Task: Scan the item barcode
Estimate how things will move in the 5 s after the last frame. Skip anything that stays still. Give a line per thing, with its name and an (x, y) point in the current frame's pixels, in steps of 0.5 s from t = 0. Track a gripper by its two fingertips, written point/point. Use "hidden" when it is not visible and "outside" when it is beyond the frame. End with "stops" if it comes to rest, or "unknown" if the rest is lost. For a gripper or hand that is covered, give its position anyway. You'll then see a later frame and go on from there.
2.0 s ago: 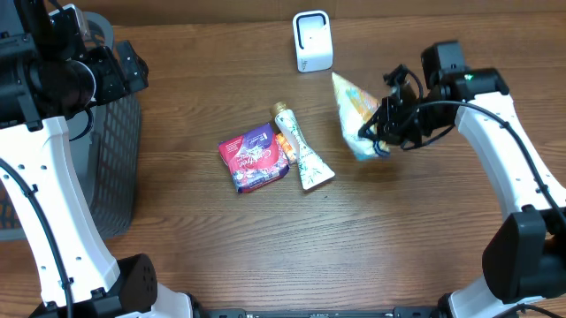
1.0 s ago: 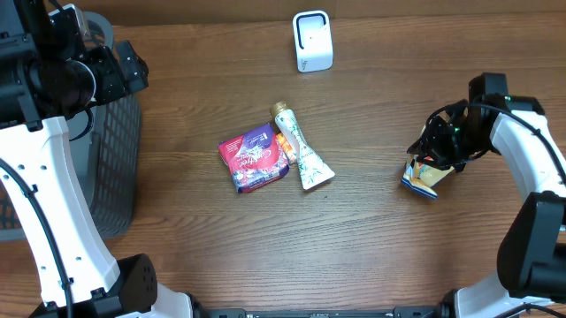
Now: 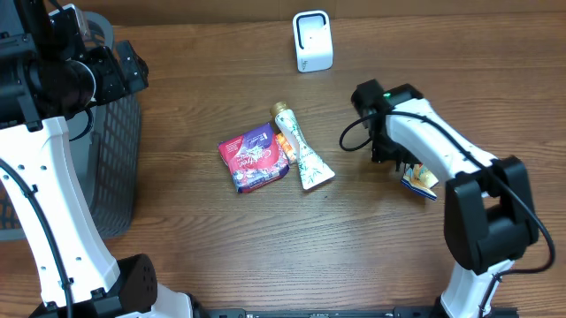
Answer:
yellow snack bag: (435, 165) (426, 167) (395, 153) (339, 132) (330, 138) (362, 148) (373, 148) (371, 142) stops
robot's right gripper: (397, 159)/(438, 159) (412, 170)/(425, 171) (382, 163)/(382, 163) (328, 134)/(328, 134) (325, 132)/(325, 132) (360, 155)/(360, 155) (374, 153)/(396, 180) (406, 139)/(441, 162) (367, 136)/(401, 155) (363, 136)/(399, 150) (372, 129)/(414, 138)

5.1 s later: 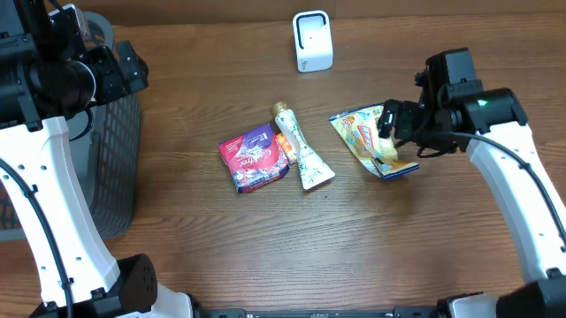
yellow snack bag: (371, 142) (371, 142) (369, 144) (364, 148) (363, 148) (355, 153) (357, 155) (358, 157) (378, 163) (385, 164) (388, 168)
robot's right gripper: (380, 128)/(424, 136) (365, 119)/(410, 113) (369, 130)/(369, 130) (370, 158)/(370, 158) (357, 129)/(357, 129) (356, 168)/(356, 168) (369, 146)/(369, 146) (341, 148)/(342, 148) (356, 170)/(356, 170) (379, 140)/(379, 140) (387, 183)/(387, 183)

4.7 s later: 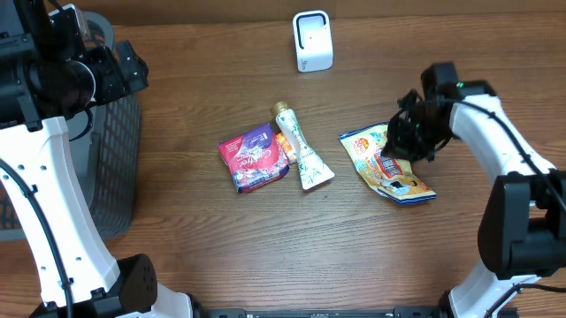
yellow snack bag: (385, 164) (390, 170) (394, 174) (394, 174) (392, 171) (390, 166) (401, 180) (372, 166) (362, 170) (385, 185) (394, 191)
robot's right gripper: (383, 159)/(383, 159) (400, 187)/(400, 187) (377, 149)/(406, 153) (348, 155)/(383, 148) (350, 175)/(380, 166) (355, 179)/(384, 169) (381, 169)/(381, 169) (360, 140)/(360, 140) (352, 131)/(352, 131) (410, 163)/(414, 166) (438, 155)/(451, 161)

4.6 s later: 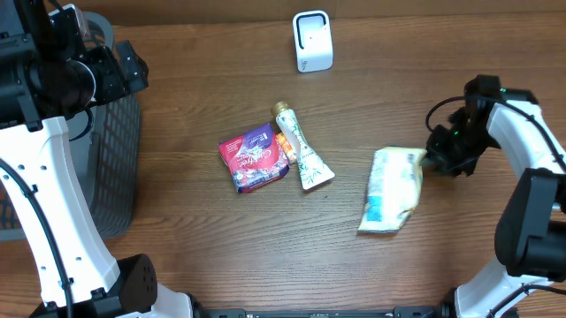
yellow snack bag: (393, 189) (395, 191) (397, 193) (398, 194) (392, 182) (385, 169) (385, 169) (392, 184) (398, 199) (392, 193) (379, 156)
robot's right gripper: (422, 165)/(433, 171) (435, 162)/(447, 167) (400, 187)/(400, 187) (408, 160)/(410, 161) (393, 170)/(393, 170) (385, 147)/(385, 147) (393, 161)/(393, 161) (397, 202)/(397, 202) (418, 211)/(418, 211) (402, 222)/(402, 222) (384, 176)/(384, 176)

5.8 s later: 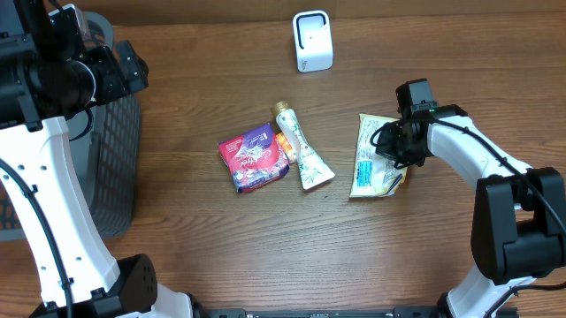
yellow snack bag: (380, 156) (386, 171) (385, 175) (387, 192) (390, 210) (393, 227) (390, 216) (391, 198) (402, 175) stops
robot's right gripper: (387, 155)/(387, 155) (403, 169)/(405, 169) (398, 190)/(398, 190) (403, 193)/(407, 194) (386, 205)/(392, 206) (388, 229)/(400, 231) (376, 201)/(390, 203) (380, 167)/(392, 169) (436, 162)/(448, 169) (409, 166)/(409, 166) (384, 164)/(384, 164)

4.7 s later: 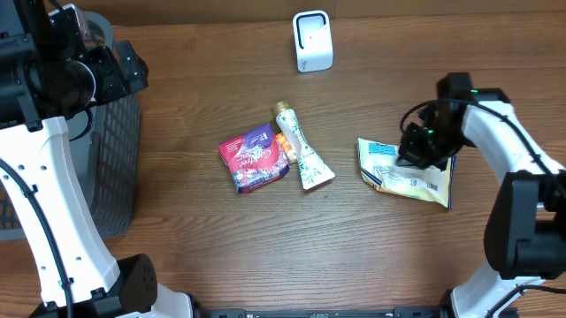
robot's right gripper: (395, 164)/(395, 164) (380, 171)/(380, 171) (390, 169)/(390, 169) (380, 188)/(394, 190) (364, 187)/(382, 184) (365, 195)/(382, 192) (370, 200)/(383, 198) (371, 205)/(385, 202) (383, 205)/(383, 205) (366, 163)/(366, 163) (376, 156)/(376, 156)

